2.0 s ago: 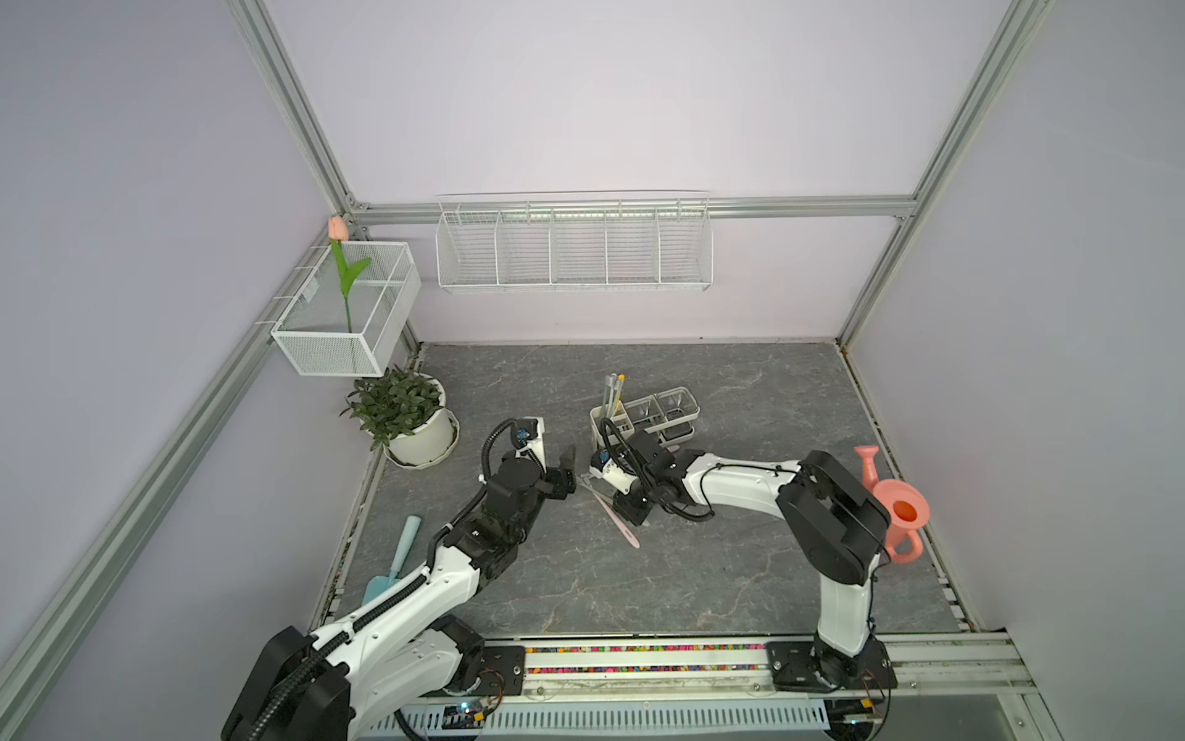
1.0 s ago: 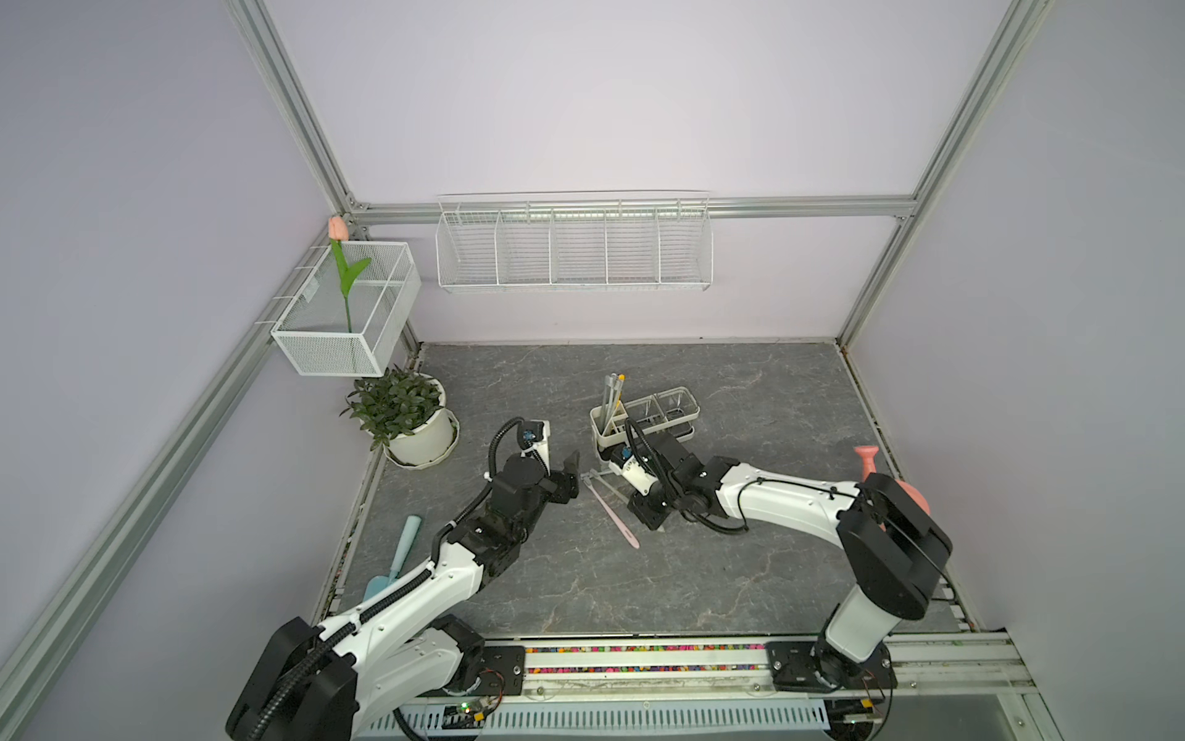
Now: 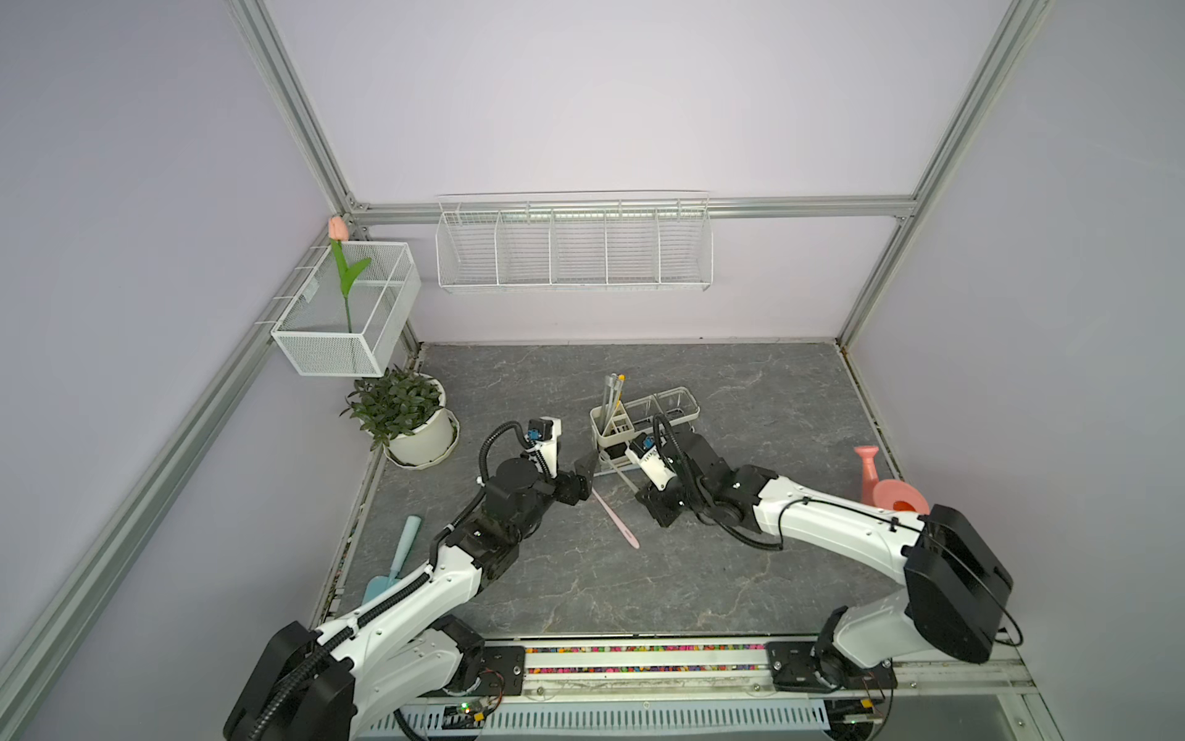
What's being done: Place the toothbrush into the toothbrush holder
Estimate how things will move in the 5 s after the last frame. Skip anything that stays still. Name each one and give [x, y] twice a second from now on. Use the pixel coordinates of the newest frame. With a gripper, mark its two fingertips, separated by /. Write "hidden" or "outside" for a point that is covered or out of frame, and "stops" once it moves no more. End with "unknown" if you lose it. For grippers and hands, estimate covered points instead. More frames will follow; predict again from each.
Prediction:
grey-beige toothbrush: [628, 484] [626, 485] [626, 485] [628, 485] [629, 482] [628, 482] [625, 491] [621, 506] stops
robot's left gripper: [561, 445]/[596, 453] [567, 446]/[601, 455] [570, 448]/[604, 456] [571, 452]/[605, 456] [575, 452]/[607, 454] [589, 457]/[617, 458] [598, 458]/[614, 459] [574, 447]/[600, 447] [553, 446]/[582, 445] stops
robot's right gripper: [637, 497]/[642, 492] [631, 500]/[636, 495] [630, 500]/[635, 495] [631, 495]/[636, 491] [633, 492]/[638, 487] [632, 488]/[637, 483] [627, 487]/[633, 481] [626, 507]/[636, 498] [623, 520]/[633, 511] [618, 524]/[626, 515] [622, 516]/[624, 514]

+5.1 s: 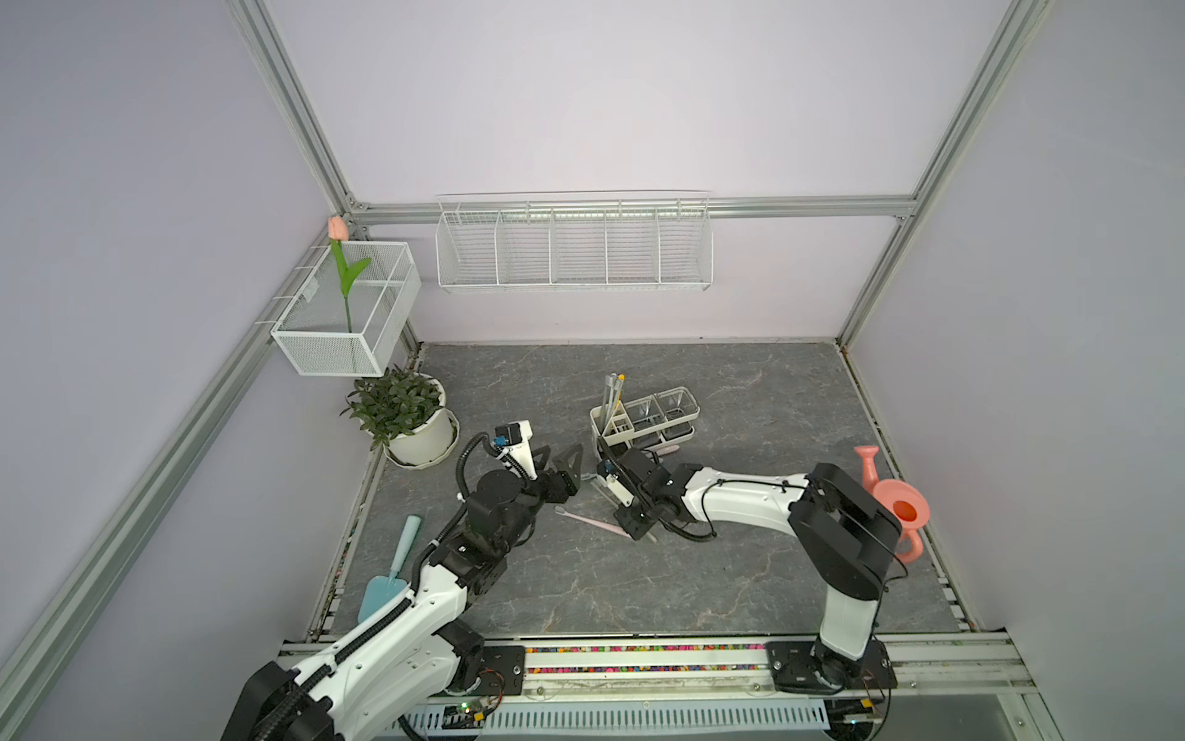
grey-beige toothbrush: [626, 511] [629, 484] [633, 474] [632, 472] [631, 473] [628, 478] [620, 470] [609, 430] [613, 411] [621, 397] [627, 396]
robot's left gripper: [549, 449]/[580, 447] [582, 458]/[607, 454] [607, 453]/[627, 450] [618, 445]/[632, 442] [625, 442]/[627, 441] [620, 447]/[622, 447] [611, 440]/[613, 440] [599, 416]/[601, 416] [617, 361]/[620, 362] [624, 348]/[627, 349] [635, 360]/[638, 361]
robot's right gripper: [625, 517]/[628, 514] [631, 492]/[634, 490] [634, 483]/[637, 481] [631, 478]/[634, 475] [631, 477]/[634, 475] [630, 487]/[662, 463] [669, 486]/[707, 466] [713, 516]/[753, 504] stops

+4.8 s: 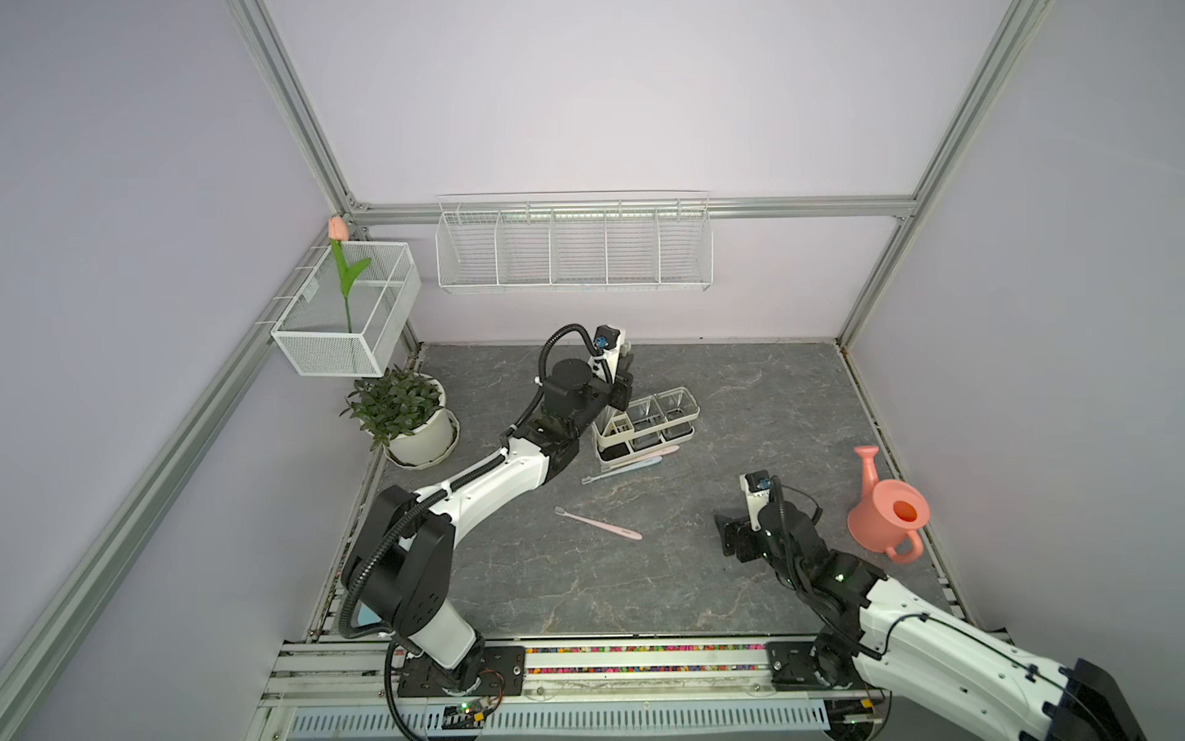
robot's left gripper: [629, 356]/[632, 357] [638, 363]/[641, 364] [640, 364]/[643, 366] [641, 362]/[644, 364] [641, 367]/[643, 368] [637, 363]/[646, 368] [634, 365]/[646, 373] [617, 351]/[635, 359] [547, 416]/[569, 420] [515, 446]/[541, 444] [502, 448]/[530, 443]
robot's right gripper: [716, 517]/[756, 506] [715, 518]/[754, 506] [712, 519]/[751, 506] [711, 520]/[750, 507] [711, 520]/[750, 507] [711, 520]/[750, 507] [711, 520]/[750, 507] [704, 526]/[740, 510] [655, 529]/[687, 502] [622, 541]/[644, 511] [625, 539]/[640, 518]

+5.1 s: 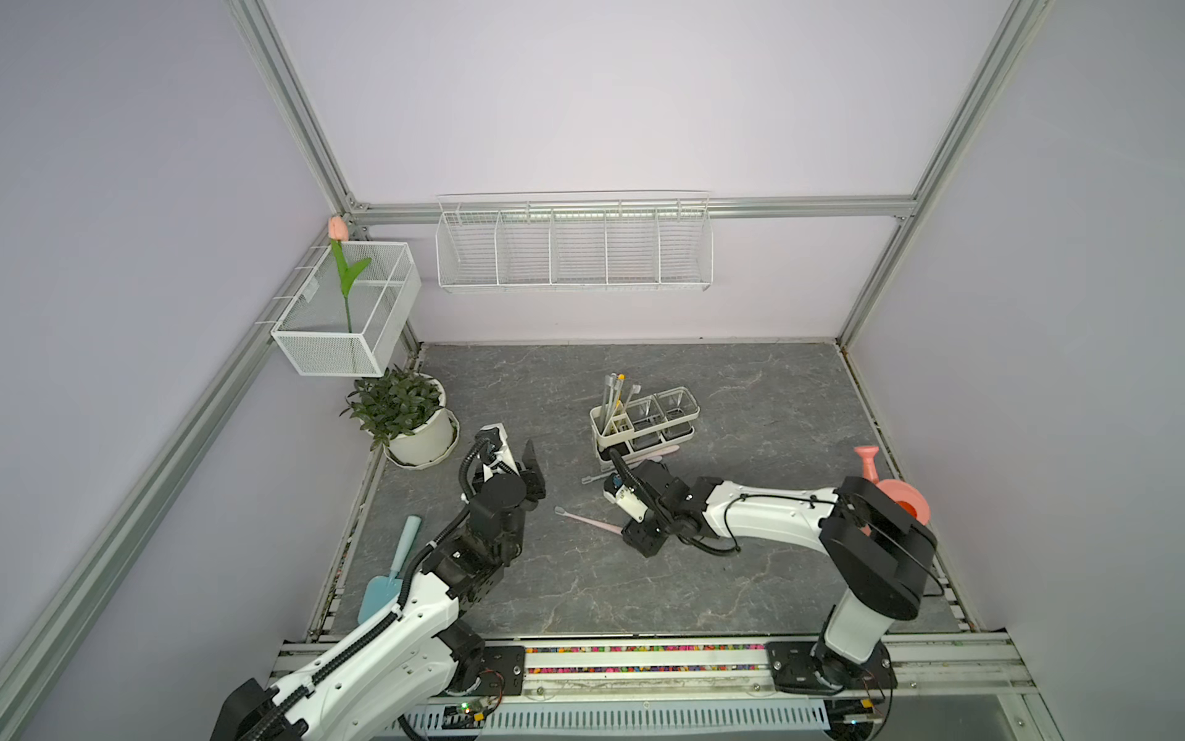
pink toothbrush: [600, 524] [600, 524] [600, 517] [598, 517] [604, 512] [614, 501] [625, 490] [637, 484] [637, 477] [635, 465] [634, 464]
robot's left gripper: [501, 449]/[530, 443] [501, 452]/[529, 447] [502, 452]/[531, 447] [504, 452]/[532, 447] [509, 455]/[537, 450] [520, 455]/[548, 453] [524, 453]/[553, 451] [522, 457]/[551, 454] [552, 448]/[580, 449] [594, 456]/[615, 462] [609, 462]/[627, 467]
robot's right gripper: [626, 541]/[641, 521] [620, 542]/[632, 525] [619, 538]/[624, 530] [617, 535]/[620, 530] [623, 535]/[627, 530] [633, 522]/[637, 517] [643, 514]/[648, 509] [655, 509]/[660, 505] [657, 502]/[662, 498] stops

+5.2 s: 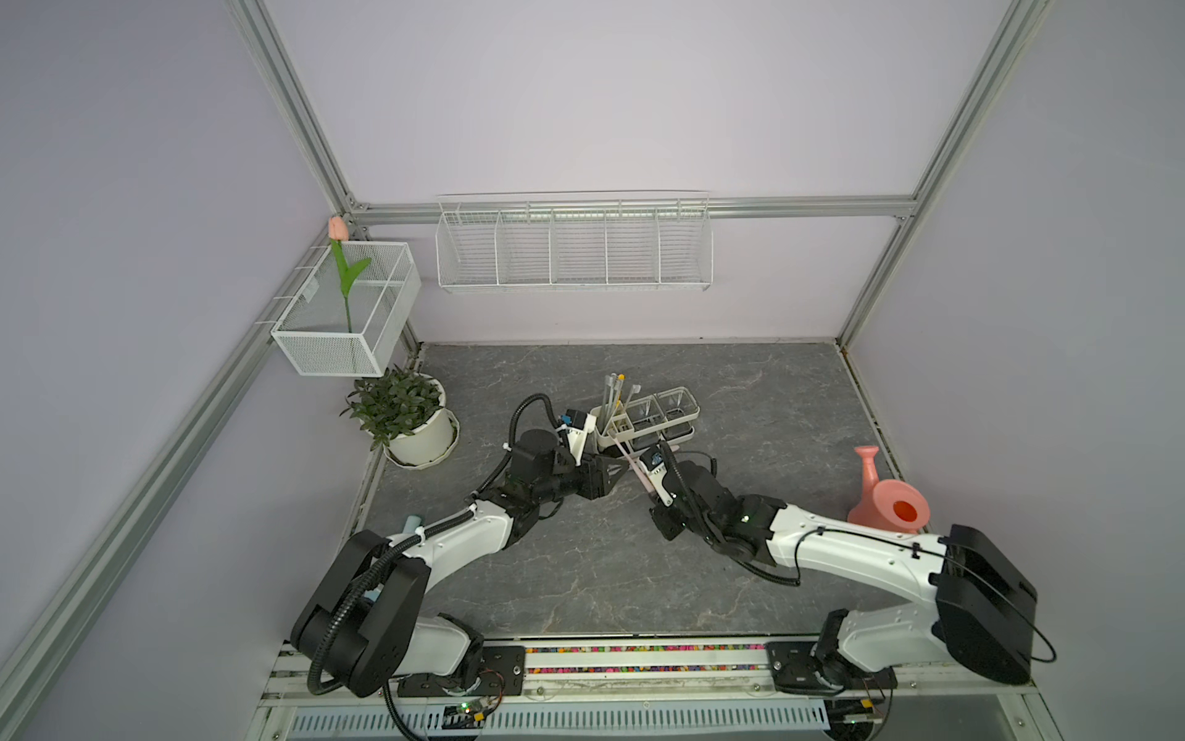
pink toothbrush: [633, 463] [630, 469] [627, 469] [626, 469] [623, 472] [618, 477] [611, 475] [605, 471] [601, 471] stops
robot's left gripper: [610, 461]/[628, 466] [610, 454]/[626, 458] [612, 454]/[625, 457] [612, 453]/[623, 456] [613, 454]/[619, 455] [612, 453]/[614, 453] [607, 451]/[609, 452] [601, 450]/[603, 450] [597, 449]/[599, 449] stops
robot's right gripper: [651, 495]/[656, 491] [646, 498]/[651, 494] [643, 498]/[647, 494] [642, 498]/[646, 493] [637, 501]/[642, 497] [634, 500]/[635, 499] [632, 506]/[644, 495] [639, 502]/[677, 473] [672, 503]/[710, 482] [692, 507]/[730, 488] [700, 497]/[739, 482]

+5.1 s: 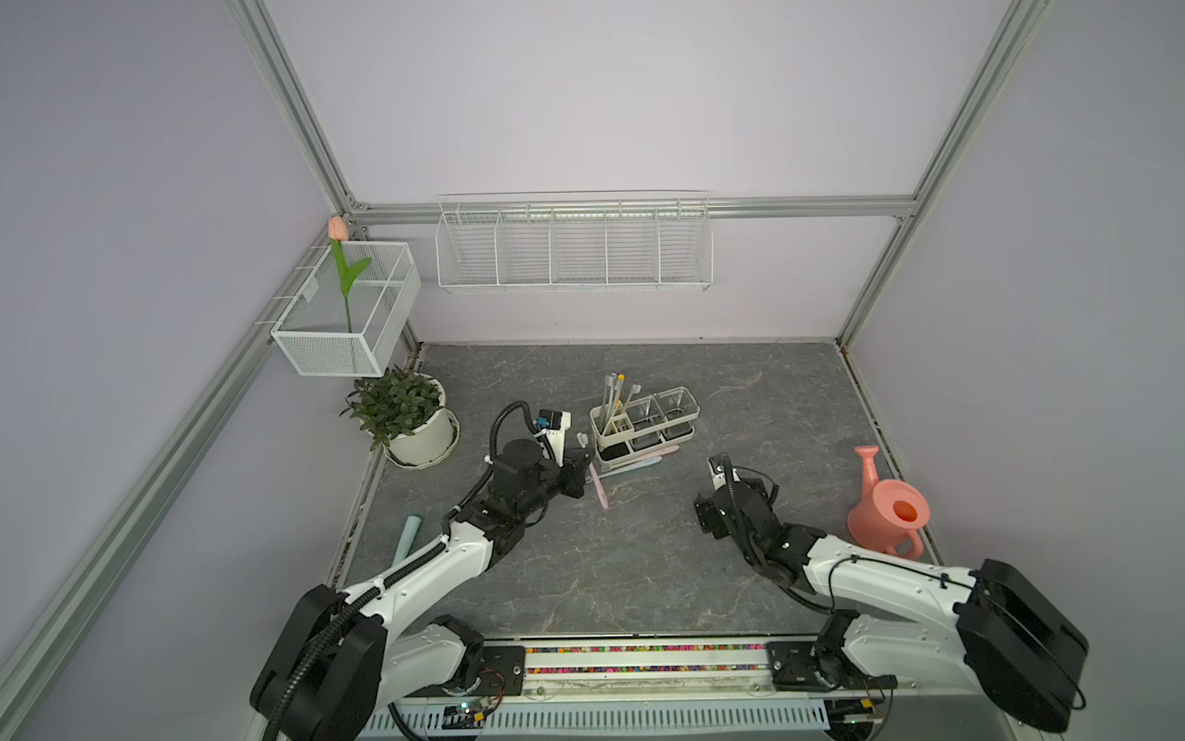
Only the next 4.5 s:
pink toothbrush: [594, 472] [596, 476] [595, 476] [592, 468] [597, 418] [606, 395] [609, 396] [612, 404] [613, 410] [613, 414]
robot's left gripper: [590, 451]/[592, 452] [591, 456]/[594, 456] [591, 456]/[594, 457] [586, 447]/[589, 448] [589, 394]/[592, 395] [606, 371]/[608, 372] [610, 373]/[612, 374] [616, 380]/[618, 382] stops

